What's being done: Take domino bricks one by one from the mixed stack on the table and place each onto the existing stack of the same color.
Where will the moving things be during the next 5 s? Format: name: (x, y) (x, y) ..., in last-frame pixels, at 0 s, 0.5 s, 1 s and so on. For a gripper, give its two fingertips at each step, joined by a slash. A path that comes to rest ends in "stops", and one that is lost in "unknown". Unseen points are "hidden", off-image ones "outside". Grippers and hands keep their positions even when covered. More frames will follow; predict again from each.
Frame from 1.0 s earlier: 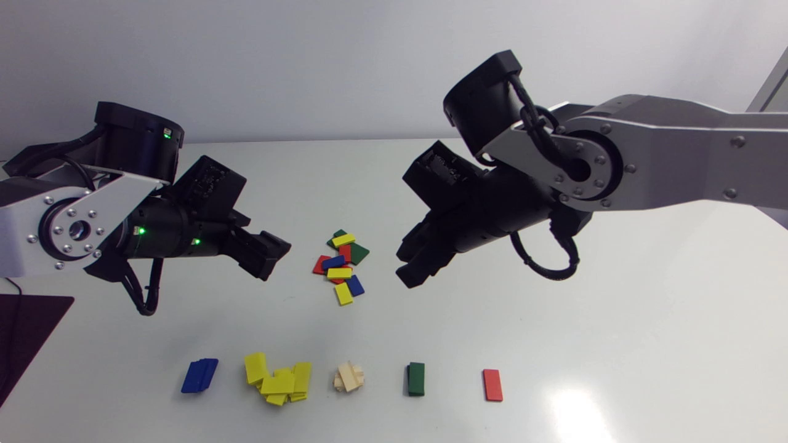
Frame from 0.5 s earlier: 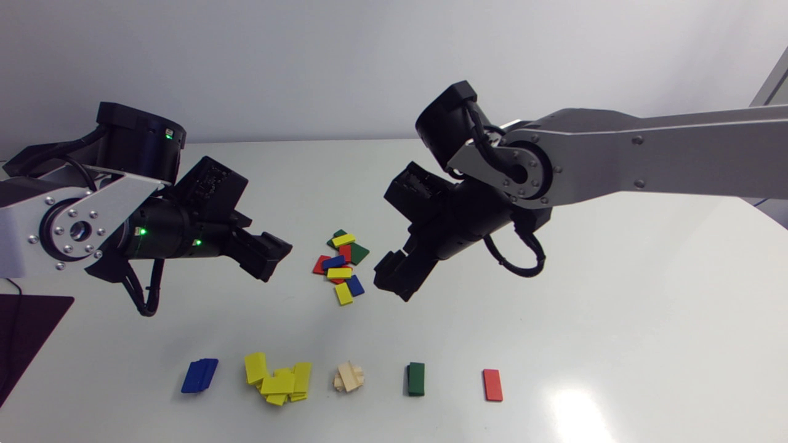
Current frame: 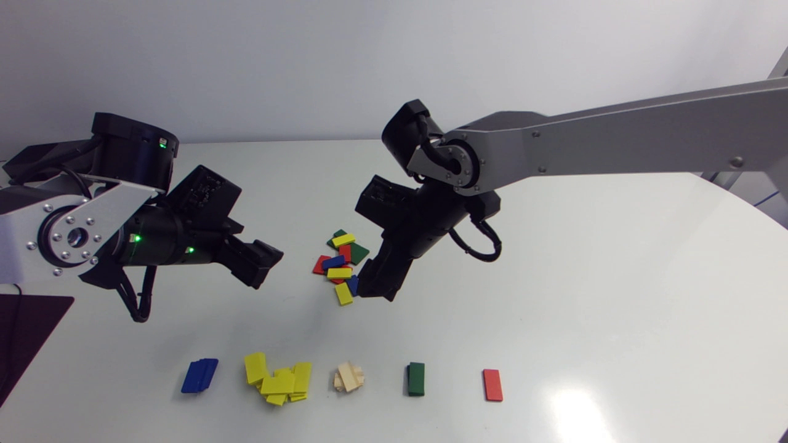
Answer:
robot's left gripper: (242, 233)/(283, 263) (236, 236)/(278, 268) (229, 238)/(271, 270) (229, 240)/(271, 272) (229, 241)/(270, 273) (229, 241)/(270, 273) (228, 240)/(269, 273) (222, 239)/(263, 271) (221, 238)/(263, 269) (230, 248)/(269, 277) (284, 271)/(313, 308)
robot's right gripper: (357, 302)/(380, 263) (345, 323)/(358, 278) (332, 314)/(347, 276) (321, 317)/(348, 286) (320, 325)/(350, 295) (323, 324)/(355, 300) (319, 322)/(351, 300) (300, 333)/(334, 310) (322, 318)/(337, 283) (343, 319)/(341, 279) (350, 328)/(346, 288)

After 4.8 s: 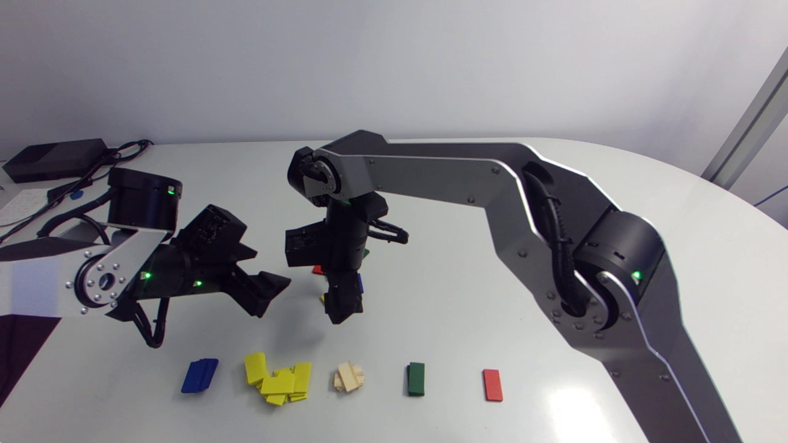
yellow domino brick: (334, 295) (334, 295) (334, 295) (334, 295) (335, 296) (323, 294) (291, 289) (258, 327) (249, 356) (253, 364) (254, 365)
robot's left gripper: (257, 258)/(292, 289) (304, 298)/(322, 339) (321, 287)/(335, 323) (322, 288)/(335, 319) (332, 295)/(338, 312) (330, 300)/(334, 309) (296, 281)/(301, 291) (245, 334)/(252, 343) (246, 356)/(253, 366) (250, 369)/(256, 379) (250, 365)/(257, 375)
robot's right gripper: (338, 328)/(334, 287) (385, 297)/(384, 256) (414, 313)/(412, 267) (423, 315)/(419, 265) (432, 326)/(428, 273) (433, 330)/(430, 276) (437, 339)/(433, 281) (432, 355)/(427, 296) (437, 367)/(431, 306) (439, 368)/(432, 306) (441, 373)/(435, 310)

